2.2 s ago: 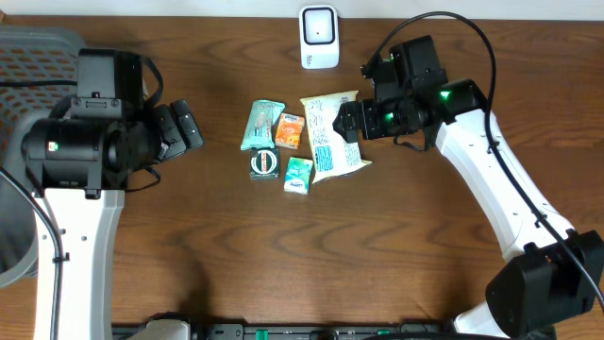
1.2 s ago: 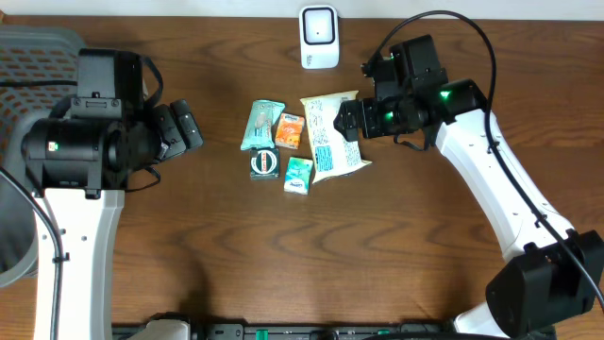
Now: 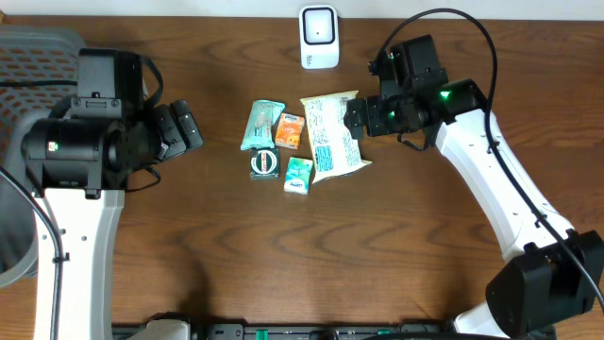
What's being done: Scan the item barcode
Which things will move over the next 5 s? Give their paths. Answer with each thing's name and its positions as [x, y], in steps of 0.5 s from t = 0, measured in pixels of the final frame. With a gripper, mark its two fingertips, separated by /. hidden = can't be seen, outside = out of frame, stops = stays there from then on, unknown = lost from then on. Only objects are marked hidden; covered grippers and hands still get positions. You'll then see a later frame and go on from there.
robot's right gripper: [346, 120]/[390, 114] [346, 121]/[390, 115] [363, 110]/[409, 109] [345, 123]/[378, 125] [336, 134]/[344, 135] [330, 139]/[330, 139] [331, 132]/[331, 132] [323, 96]/[328, 91] [331, 117]/[370, 110] [345, 145]/[371, 151] [347, 147]/[347, 147]

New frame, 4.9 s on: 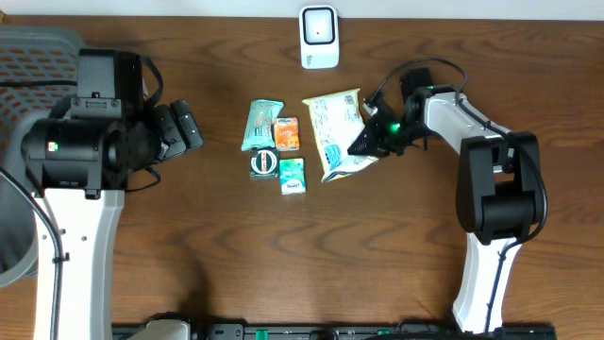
white and yellow snack bag: [340, 134] [338, 110] [346, 113] [368, 156] [368, 156] [371, 156] [376, 156] [378, 156] [379, 153] [382, 143] [382, 143]
robot's right gripper: [349, 151]/[349, 151] [343, 126]/[343, 126] [346, 129]/[346, 129] [383, 164]/[392, 163] [360, 153]/[364, 153] [349, 178]/[349, 178] [414, 176]/[414, 176] [360, 164]/[360, 164] [385, 196]/[385, 196] [440, 129]/[440, 129] [375, 88]/[377, 88]

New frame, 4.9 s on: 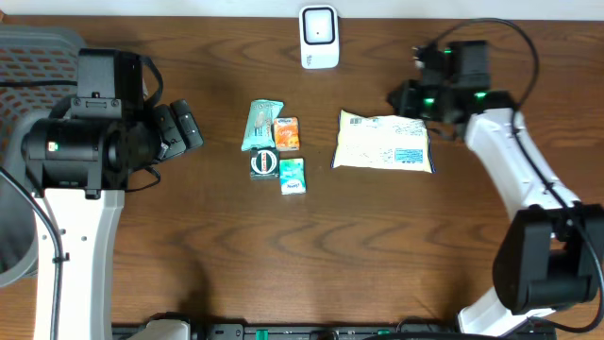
white and yellow snack bag: [382, 143] [382, 144] [380, 150] [379, 152] [377, 151] [376, 151] [377, 152] [377, 153] [377, 153] [376, 153] [372, 155]
robot's right gripper: [385, 95]/[386, 95] [372, 110]/[372, 110] [357, 146]/[357, 146] [374, 117]/[415, 122] [388, 124]/[425, 124] [376, 153]/[376, 153] [387, 139]/[387, 139] [414, 116]/[441, 126] [382, 148]/[408, 170] [368, 147]/[392, 176] [361, 136]/[377, 156]

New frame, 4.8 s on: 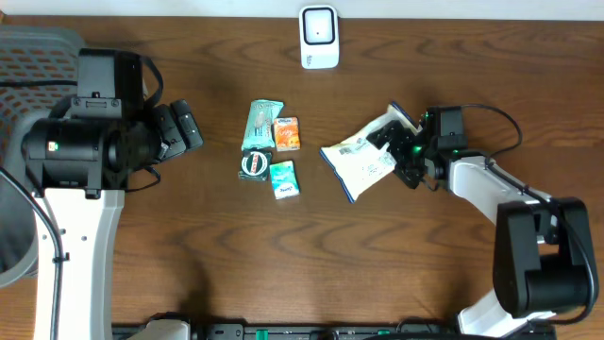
white and yellow snack bag: [374, 152] [369, 159] [365, 165] [362, 169] [344, 177] [353, 156] [364, 119] [358, 87] [347, 79] [337, 71] [329, 77]
robot's right gripper: [369, 138]/[391, 167] [364, 147]/[364, 147] [377, 150]/[377, 150] [364, 162]/[396, 171] [347, 173]/[347, 173] [364, 140]/[364, 140] [383, 105]/[383, 105] [354, 76]/[354, 76] [352, 64]/[352, 64] [352, 64]/[352, 64] [347, 78]/[347, 78]

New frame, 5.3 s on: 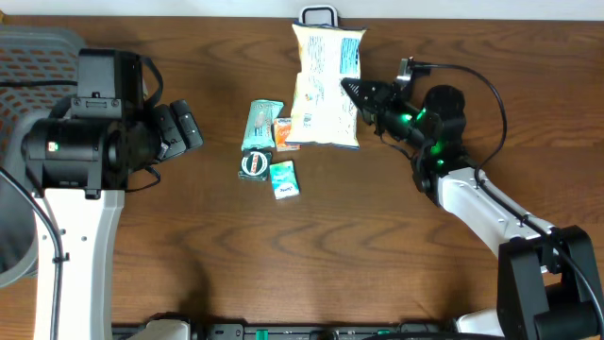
white and yellow snack bag: [327, 86] [326, 89] [334, 104] [364, 111] [402, 129] [380, 133] [353, 140] [347, 162] [347, 163] [347, 145] [340, 95]
robot's right gripper: [343, 84]/[343, 84] [342, 86]/[342, 86] [346, 102]/[346, 102] [374, 121]/[374, 121] [418, 108]/[418, 108] [374, 135]/[387, 131] [326, 147]/[350, 138] [341, 125]/[381, 116] [337, 163]/[371, 154] [344, 155]/[351, 154] [340, 92]/[341, 92]

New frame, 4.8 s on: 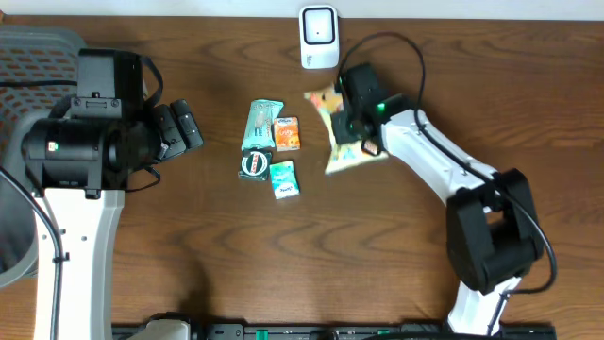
white and yellow snack bag: [346, 126] [333, 56] [326, 18] [324, 7] [329, 9] [387, 21] [528, 68] [579, 130] hidden hidden [601, 142]
robot's right gripper: [344, 121]/[345, 121] [333, 49]/[334, 49] [334, 3]/[335, 3] outside [324, 6]/[325, 6] [402, 9]/[403, 9] [550, 66]/[551, 66] [564, 114]/outside [484, 59]/[525, 62] [339, 101]/[366, 96] [295, 111]/[323, 108]

